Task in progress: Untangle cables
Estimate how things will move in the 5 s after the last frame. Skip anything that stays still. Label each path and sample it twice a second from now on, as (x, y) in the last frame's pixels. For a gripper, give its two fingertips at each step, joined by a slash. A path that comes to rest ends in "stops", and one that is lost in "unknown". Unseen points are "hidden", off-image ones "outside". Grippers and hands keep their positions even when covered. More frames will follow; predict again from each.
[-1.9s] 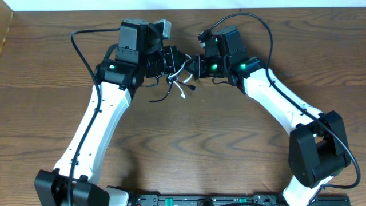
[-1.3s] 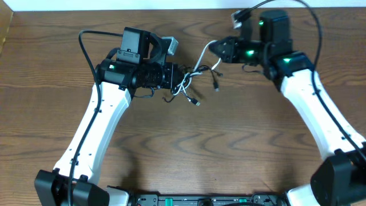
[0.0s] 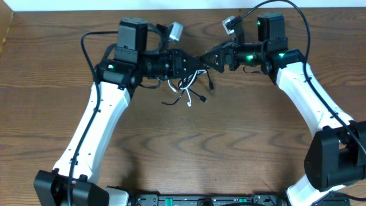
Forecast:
white cable: (186, 83) (182, 85) (180, 86) (171, 86) (165, 82) (191, 72) (182, 86) (200, 92) stops
black cables: (190, 84) (183, 84) (178, 84) (172, 83) (169, 78) (185, 69) (183, 81) (194, 84) stops
robot's left gripper: (200, 64)/(201, 64) (191, 57)/(192, 56) (192, 58)/(192, 58) (192, 58)/(193, 58) (192, 57)/(193, 57) (169, 61)/(170, 60) (153, 73)/(155, 73) (171, 84)/(187, 83) (180, 77)/(196, 78) (181, 73)/(198, 86) (186, 81)/(196, 94)
robot's right gripper: (202, 59)/(212, 51) (200, 74)/(203, 59) (188, 75)/(191, 63) (178, 67)/(181, 58) (179, 53)/(179, 53) (213, 54)/(213, 54) (216, 50)/(216, 50) (222, 52)/(222, 52) stops

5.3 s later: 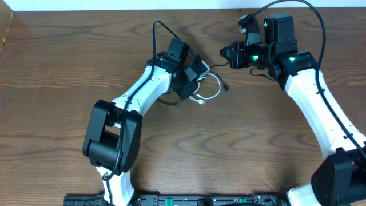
white cable: (202, 88) (199, 72) (189, 67) (183, 65) (184, 65) (186, 62) (190, 56) (187, 56) (183, 57) (180, 71) (183, 80)
black cables: (193, 82) (193, 68) (189, 61) (185, 60) (184, 62) (186, 60) (191, 56) (186, 56) (183, 58) (182, 74) (186, 84)
robot's left gripper: (192, 87)/(192, 88) (193, 73)/(194, 73) (188, 67)/(189, 67) (182, 60)/(182, 60) (182, 57)/(183, 57) (189, 50)/(189, 50) (191, 35)/(192, 34) (187, 49)/(188, 49) (187, 49)/(187, 48) (172, 59)/(173, 58) (177, 61)/(177, 60)
robot's right gripper: (221, 52)/(221, 52) (216, 52)/(228, 51) (224, 49)/(233, 49) (201, 57)/(201, 57) (185, 66)/(185, 66) (183, 65)/(183, 65) (183, 58)/(184, 58) (185, 58)/(196, 60) (203, 58)/(211, 61) (196, 67)/(202, 61) (173, 79)/(179, 69)

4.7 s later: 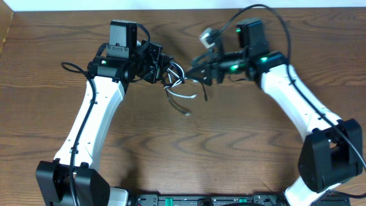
white cable: (178, 81) (188, 78) (205, 70) (204, 72) (212, 68) (217, 67) (217, 70) (220, 62) (213, 51) (216, 52) (219, 54)
black cables: (180, 84) (191, 83) (207, 74) (207, 74) (213, 73) (219, 70) (220, 75) (218, 68) (209, 58) (210, 57) (213, 57)
robot's left gripper: (172, 59)/(172, 58) (179, 61)/(179, 60) (173, 68)/(180, 64) (190, 74)/(201, 76) (197, 71)/(208, 76) (209, 78)/(210, 78) (211, 72)/(212, 73) (180, 61)/(181, 61) (164, 95)/(169, 94) (177, 89)/(193, 93) (174, 76)/(198, 88)
robot's right gripper: (185, 75)/(190, 65) (176, 72)/(176, 71) (204, 54)/(204, 54) (201, 55)/(201, 55) (205, 54)/(205, 54) (207, 53)/(207, 53) (229, 62)/(229, 62) (234, 57)/(234, 57) (216, 32)/(216, 32) (220, 34)/(220, 34) (222, 33)/(222, 33)

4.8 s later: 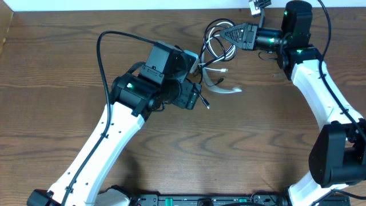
white cable: (218, 55) (220, 54) (222, 54) (230, 62) (236, 63) (230, 58) (225, 56) (226, 56) (227, 65) (212, 76) (192, 88)
black cables: (213, 57) (215, 58) (217, 60) (225, 71) (228, 73) (219, 71) (214, 70) (214, 70) (211, 80) (198, 91) (182, 100)
robot's left gripper: (178, 81)/(199, 92) (176, 65)/(200, 78) (195, 76)/(217, 88) (178, 109)/(202, 116) (164, 127)/(189, 134) (185, 88)/(208, 97) (196, 74)/(217, 84) (203, 65)/(216, 72) (207, 74)/(208, 74) (198, 79)/(199, 79) (183, 66)/(184, 66)
robot's right gripper: (221, 34)/(221, 34) (222, 35)/(222, 35) (224, 36)/(224, 36) (230, 48)/(230, 48) (238, 48)/(238, 48) (224, 43)/(224, 43) (226, 43)/(226, 43) (225, 43)/(225, 43) (229, 48)/(230, 48) (229, 47)/(234, 51) (213, 57)/(219, 58)

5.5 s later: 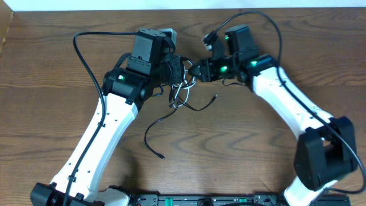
white cable: (185, 84) (187, 78) (196, 67) (208, 66) (217, 72) (216, 74) (210, 81) (209, 85) (209, 83) (203, 82) (199, 83)
black cables: (177, 100) (175, 87) (178, 76) (192, 77) (208, 81) (208, 84) (204, 88) (202, 89) (201, 87) (195, 86) (192, 86)
robot's left gripper: (181, 64)/(182, 64) (157, 59)/(158, 59) (122, 77)/(123, 76) (122, 84)/(125, 83) (148, 85)/(165, 85) (189, 79)/(205, 84) (199, 75)/(215, 79) (201, 71)/(211, 74) (207, 72)/(208, 73) (205, 72)/(206, 72) (195, 67)/(196, 67)
robot's right gripper: (189, 72)/(196, 71) (201, 73)/(201, 73) (201, 65)/(201, 65) (223, 61)/(223, 61) (221, 62)/(221, 62) (214, 64)/(214, 64) (212, 61)/(212, 61) (207, 61)/(207, 61) (208, 60)/(208, 60) (207, 51)/(219, 63) (212, 59)/(220, 63)

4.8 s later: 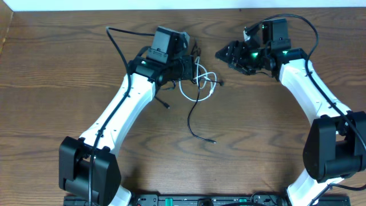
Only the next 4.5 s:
white cable: (200, 82) (199, 86) (200, 86) (217, 77) (229, 89) (187, 86) (206, 87) (201, 88) (223, 77) (263, 97)
black cables: (192, 86) (194, 86) (193, 84) (195, 79) (198, 84) (178, 90) (197, 79) (193, 79) (178, 65) (130, 79)
robot's left gripper: (193, 67)/(194, 67) (198, 69)/(199, 69) (193, 67)/(194, 67) (180, 72)/(181, 72) (179, 73)/(180, 73) (183, 69)/(184, 69) (192, 57)/(193, 58) (191, 57)/(192, 57) (145, 45)/(146, 45) (121, 51)/(122, 50)
robot's right gripper: (216, 56)/(226, 63) (196, 66)/(205, 69) (200, 79)/(200, 79) (252, 56)/(252, 56) (318, 74)/(318, 74) (295, 62)/(308, 72) (226, 62)/(240, 63) (207, 80)/(212, 82) (259, 70)/(259, 70) (326, 85)/(326, 85)

